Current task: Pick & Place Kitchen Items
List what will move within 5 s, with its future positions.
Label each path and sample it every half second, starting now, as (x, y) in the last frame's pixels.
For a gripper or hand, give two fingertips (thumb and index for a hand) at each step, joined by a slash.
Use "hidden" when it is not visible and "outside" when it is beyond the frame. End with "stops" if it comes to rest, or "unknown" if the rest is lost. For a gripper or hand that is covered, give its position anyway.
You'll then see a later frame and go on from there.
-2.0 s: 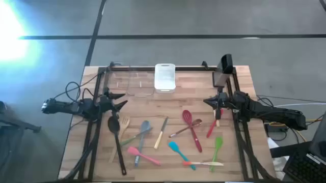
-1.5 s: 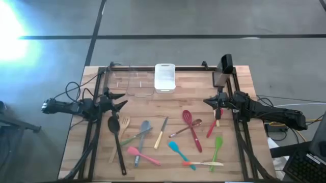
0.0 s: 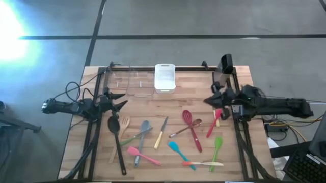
robot's right gripper: (202, 102)/(202, 102) (192, 119)/(192, 118) (186, 122)/(186, 121) (196, 134)/(196, 134) (195, 147)/(195, 147) (197, 152)/(198, 149) (202, 164)/(203, 159) (200, 167)/(201, 163) (201, 166)/(201, 163) (201, 164)/(201, 163) (203, 160)/(203, 160)

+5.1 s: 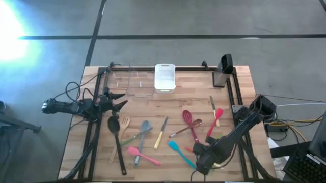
orange-handled knife: (205, 158) (184, 129) (171, 101) (166, 78) (165, 69) (164, 70) (165, 73) (166, 75) stops
robot's right gripper: (201, 157)/(201, 156) (183, 128)/(183, 127) (168, 99)/(169, 98) (164, 73)/(164, 73) (162, 66)/(163, 65) (162, 69)/(162, 69) (163, 71)/(164, 71) (166, 75)/(166, 75) (165, 75)/(166, 75) (164, 77)/(165, 76) (160, 75)/(163, 73)

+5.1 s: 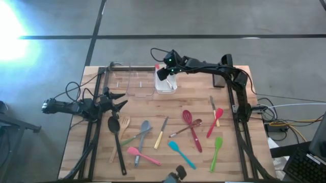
robot's left gripper: (126, 95)/(128, 102) (126, 95)/(128, 102) (126, 95)/(128, 102) (126, 95)/(128, 102) (126, 95)/(128, 101) (127, 99)/(128, 106) (130, 104)/(130, 111) (129, 114)/(129, 118) (121, 130)/(121, 133) (120, 138)/(119, 140) (122, 133)/(121, 136)
robot's right gripper: (160, 73)/(163, 71) (172, 81)/(173, 79) (184, 108)/(185, 107) (187, 121)/(187, 121) (191, 127)/(191, 127) (193, 130)/(193, 130) (205, 126)/(205, 126) (209, 129)/(209, 129) (209, 128)/(209, 128) (206, 123)/(206, 123) (203, 134)/(203, 134)

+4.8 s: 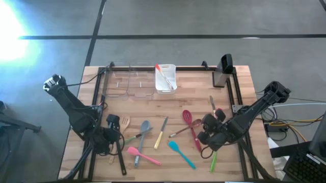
green silicone spatula: (216, 153) (216, 153) (216, 153) (216, 153) (216, 153) (218, 155) (218, 154) (220, 154) (223, 153) (208, 140) (194, 127)
robot's left gripper: (122, 135)/(121, 138) (125, 125)/(125, 128) (124, 118)/(124, 120) (122, 116)/(122, 118) (122, 116)/(122, 118) (122, 116)/(122, 118) (122, 116)/(122, 118) (122, 116)/(122, 118) (122, 116)/(122, 118) (122, 116)/(123, 118) (135, 119)/(135, 121)
robot's right gripper: (201, 124)/(201, 124) (215, 140)/(215, 139) (219, 140)/(221, 139) (218, 143)/(224, 139) (216, 145)/(222, 141) (217, 143)/(223, 139) (216, 143)/(222, 140) (217, 142)/(221, 141) (218, 143)/(218, 142) (214, 138)/(214, 137) (196, 113)/(196, 113)

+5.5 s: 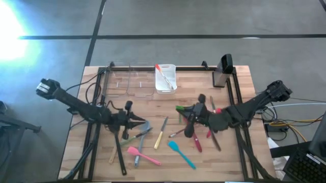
green silicone spatula: (180, 113) (169, 112) (167, 112) (167, 113) (167, 114) (167, 114) (166, 114) (158, 104) (146, 81) (139, 74) (142, 76)
robot's left gripper: (145, 121)/(145, 123) (155, 116)/(154, 122) (167, 115)/(167, 122) (163, 112)/(163, 118) (165, 113)/(164, 120) (170, 115)/(170, 121) (170, 117)/(170, 118) (160, 104)/(160, 105) (142, 77)/(142, 78) (141, 73)/(141, 74) (138, 69)/(137, 69)
robot's right gripper: (176, 109)/(176, 109) (165, 108)/(165, 107) (164, 109)/(164, 109) (164, 111)/(164, 111) (164, 110)/(164, 110) (164, 110)/(164, 110) (164, 110)/(164, 110) (182, 104)/(184, 101) (188, 108)/(189, 106) (189, 107)/(190, 105) (190, 103)/(191, 102)

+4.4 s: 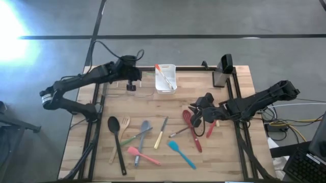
green silicone spatula: (139, 74) (142, 75) (143, 81) (143, 84) stops
human hand: outside (114, 182)/(111, 179) (126, 180)/(125, 175) (127, 179)/(127, 173) (127, 177)/(127, 172) (124, 180)/(123, 175) (121, 182)/(118, 177) outside outside outside outside
robot's left gripper: (140, 72)/(140, 73) (137, 68)/(136, 69) (140, 73)/(139, 74) (140, 78)/(139, 78) (139, 80)/(138, 81) (142, 76)/(139, 78) (140, 66)/(138, 70) (130, 62)/(132, 67) (131, 86)/(132, 90) (141, 108)/(141, 110) (142, 109)/(142, 112)
robot's right gripper: (189, 107)/(190, 105) (189, 104)/(190, 102) (190, 103)/(191, 102) (190, 102)/(191, 101) (190, 102)/(191, 101) (190, 102)/(191, 101) (190, 102)/(191, 101) (190, 102)/(191, 101) (189, 103)/(190, 102) (189, 115)/(189, 114) (190, 126)/(190, 122)

